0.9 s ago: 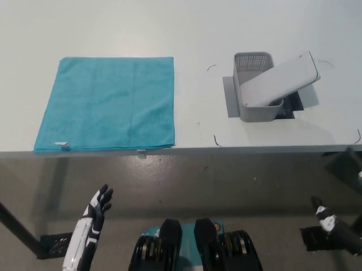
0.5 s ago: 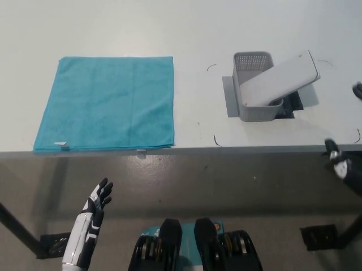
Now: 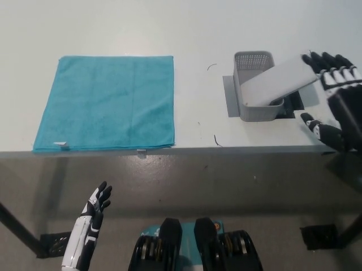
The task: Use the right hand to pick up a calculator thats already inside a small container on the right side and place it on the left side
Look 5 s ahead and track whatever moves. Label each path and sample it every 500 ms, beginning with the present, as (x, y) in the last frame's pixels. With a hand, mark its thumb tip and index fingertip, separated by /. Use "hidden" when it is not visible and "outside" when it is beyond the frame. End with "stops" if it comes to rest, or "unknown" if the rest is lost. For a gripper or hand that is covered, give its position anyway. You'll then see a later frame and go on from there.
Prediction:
white calculator: (280, 80) (280, 80) (280, 80) (280, 80) (281, 79) (284, 73) (278, 73) (265, 63) hidden hidden (187, 26)
left hand: (100, 213)/(105, 182) (99, 216)/(104, 183) (101, 219)/(106, 186) (103, 224)/(107, 192) (106, 226)/(109, 195) (107, 228)/(110, 198) (107, 228)/(110, 200) (110, 229)/(112, 200) (114, 232)/(116, 202) (114, 239)/(116, 208) (117, 240)/(119, 209)
right hand: (303, 115)/(303, 56) (309, 110)/(295, 55) (315, 110)/(300, 54) (303, 108)/(286, 55) (304, 103)/(288, 55) (304, 99)/(300, 68) (302, 92)/(300, 68) (293, 68)/(291, 42) outside outside (211, 21)/(202, 6)

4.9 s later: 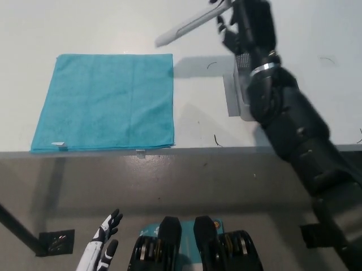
white calculator: (195, 22) (154, 41) (131, 66) (113, 72) (115, 86) (117, 98) stops
left hand: (116, 240)/(118, 209) (120, 239)/(123, 207) (134, 243)/(138, 209) (148, 244)/(152, 213) (150, 244)/(154, 213) (151, 244)/(155, 214) (150, 245)/(153, 216) (149, 248)/(151, 220) (148, 250)/(150, 223) (147, 253)/(149, 225) (145, 255)/(147, 228)
right hand: (219, 16)/(210, 2) (177, 39)/(169, 24) (154, 60)/(145, 47) (129, 67)/(118, 54) (139, 99)/(134, 75) (147, 118)/(151, 81) (156, 98)/(170, 51) (176, 131)/(192, 78) (195, 207)/(213, 146) (223, 260)/(253, 193) (250, 270)/(290, 205)

